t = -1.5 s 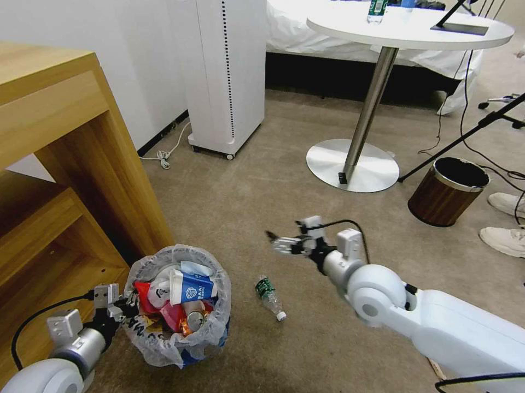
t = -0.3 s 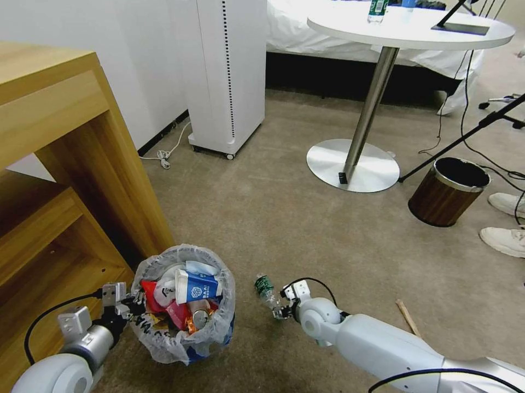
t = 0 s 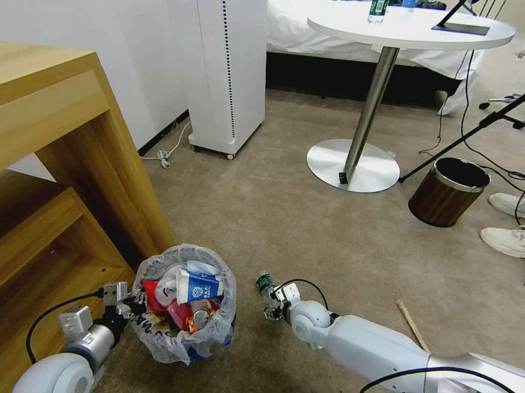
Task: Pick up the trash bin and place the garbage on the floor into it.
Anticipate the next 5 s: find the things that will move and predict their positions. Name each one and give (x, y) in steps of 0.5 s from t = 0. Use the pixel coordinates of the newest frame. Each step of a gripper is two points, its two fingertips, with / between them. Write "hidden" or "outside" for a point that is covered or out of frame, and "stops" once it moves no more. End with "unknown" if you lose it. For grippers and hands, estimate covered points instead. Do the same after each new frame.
blue trash bin with white liner: (184, 305) (185, 305) (187, 305) (186, 305) (185, 303) (185, 302) (185, 302) (185, 304) (184, 308) (182, 309) (180, 315)
plastic bottle with green label: (270, 294) (274, 292) (277, 290) (251, 249) (195, 247) (173, 270) (180, 280) (182, 290) (166, 301) stops
robot's right gripper: (286, 298)/(265, 308) (280, 292)/(262, 300) (279, 293)/(273, 296) (261, 245)/(261, 245) (185, 245)/(185, 245) (183, 288)/(183, 288) (193, 290)/(190, 293) (199, 277)/(181, 299) (200, 259)/(171, 291) (202, 261)/(172, 293) (216, 234)/(184, 260)

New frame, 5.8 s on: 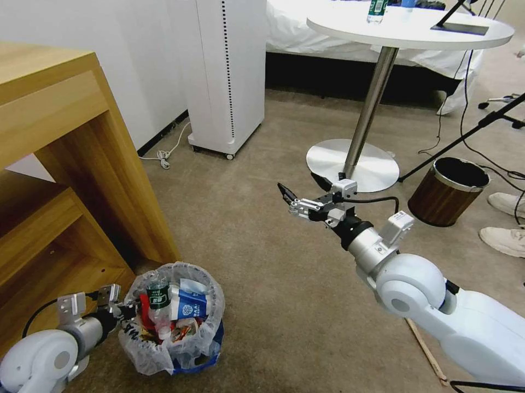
robot's left gripper: (143, 300)/(143, 300) (144, 308)/(144, 308) (137, 304)/(152, 301) (117, 297)/(152, 293) (104, 269)/(143, 266) (100, 253)/(142, 252) (104, 247)/(146, 248) (106, 257)/(146, 258) stops
robot's right gripper: (313, 174)/(280, 184) (312, 177)/(279, 187) (313, 182)/(280, 191) (312, 183)/(280, 192) (329, 175)/(296, 181) (448, 151)/(404, 149) (486, 194)/(439, 185) (454, 225)/(411, 216) (447, 227)/(404, 219) stops

